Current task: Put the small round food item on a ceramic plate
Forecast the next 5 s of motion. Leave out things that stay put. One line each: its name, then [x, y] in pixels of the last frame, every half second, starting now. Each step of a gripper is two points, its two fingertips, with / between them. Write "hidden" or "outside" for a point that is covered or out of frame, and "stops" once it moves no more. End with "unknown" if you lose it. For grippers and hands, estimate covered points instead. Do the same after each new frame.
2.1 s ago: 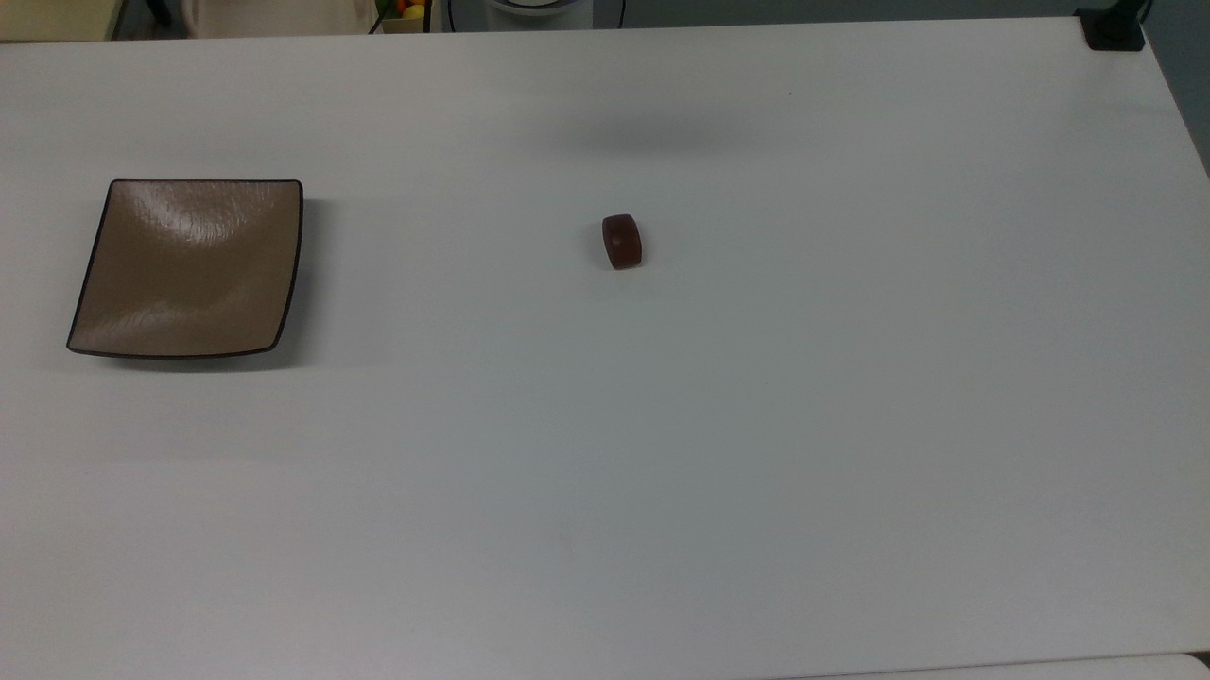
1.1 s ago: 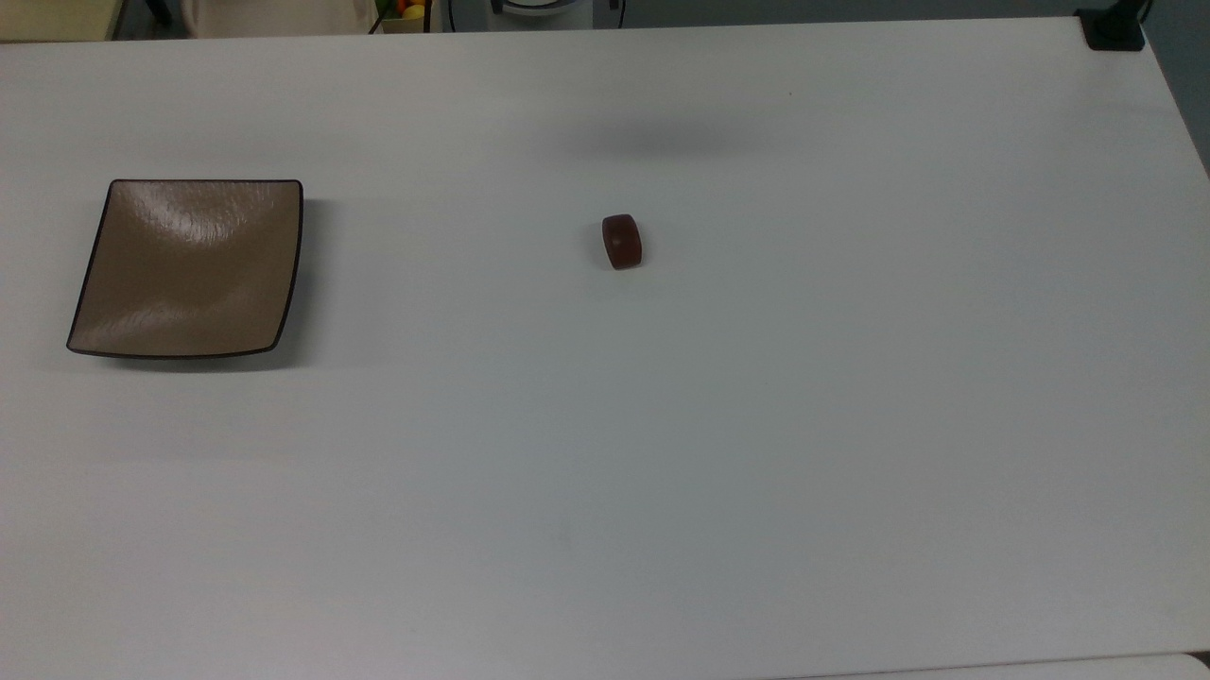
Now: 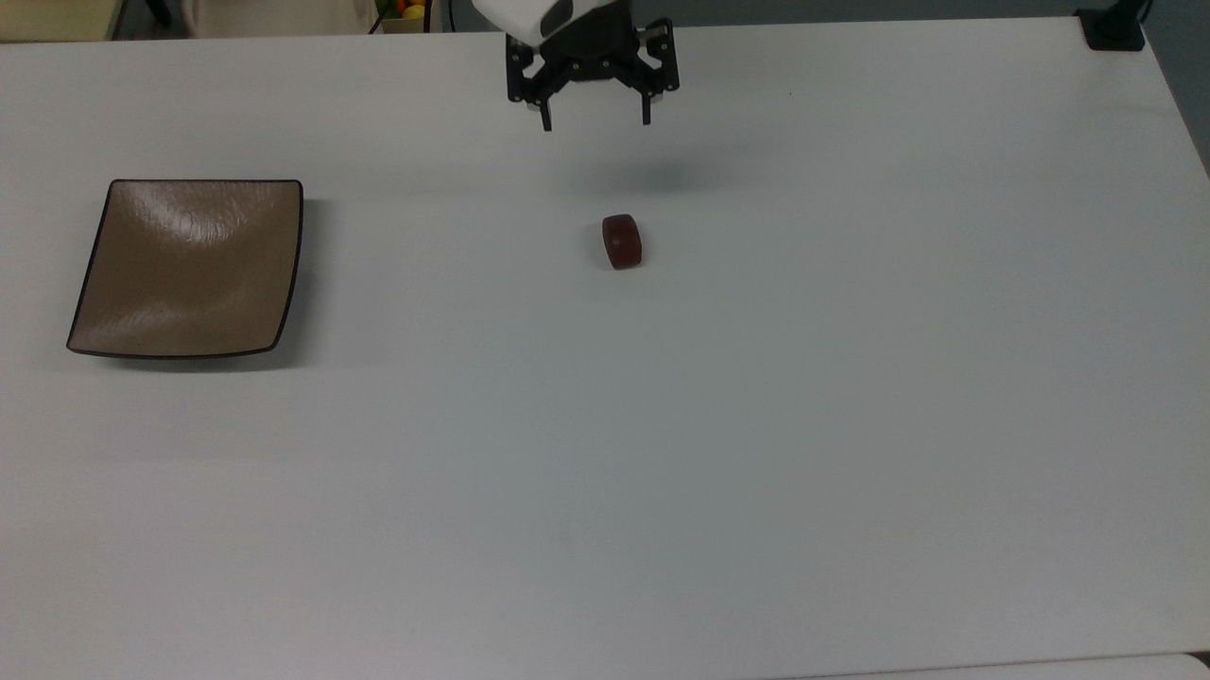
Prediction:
small dark brown food item: [622, 242] [622, 242] [622, 242] [622, 242] [622, 242] [622, 242] [620, 242] [620, 243] [588, 217] [535, 176] [459, 142]
black two-finger gripper: [548, 128]/[647, 123] [572, 182]/[665, 175] [576, 213]/[664, 206] [570, 234]/[654, 230] [576, 242]/[654, 236] [590, 246]/[645, 241] [603, 247]/[635, 244] [605, 247]/[637, 244] [571, 217]/[607, 214] [516, 177]/[556, 176] [440, 147]/[483, 147]

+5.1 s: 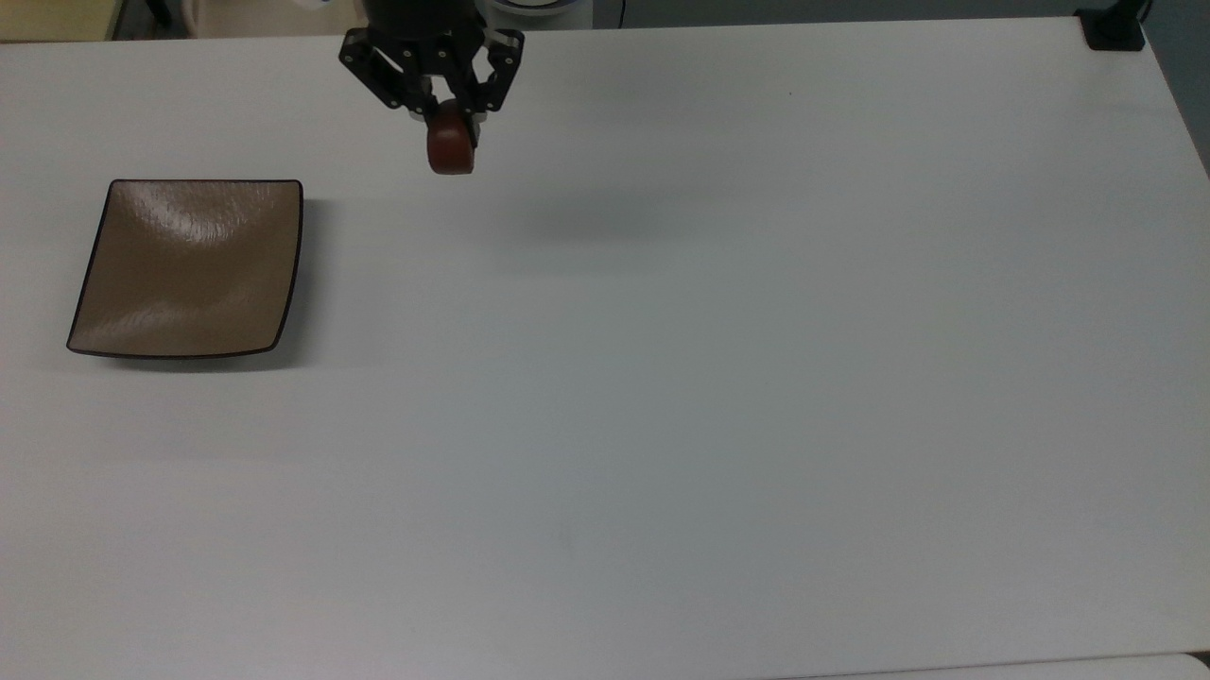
small dark brown food item: [450, 138] [343, 141] [231, 158] [174, 211] [183, 258] [196, 269] stops
black two-finger gripper: [431, 144]/[475, 144] [322, 146]/[369, 146] [210, 162]/[257, 162] [153, 213]/[200, 214] [164, 260]/[207, 261] [174, 272]/[221, 272] [168, 274]/[231, 274] [142, 246]/[240, 248] outside outside outside

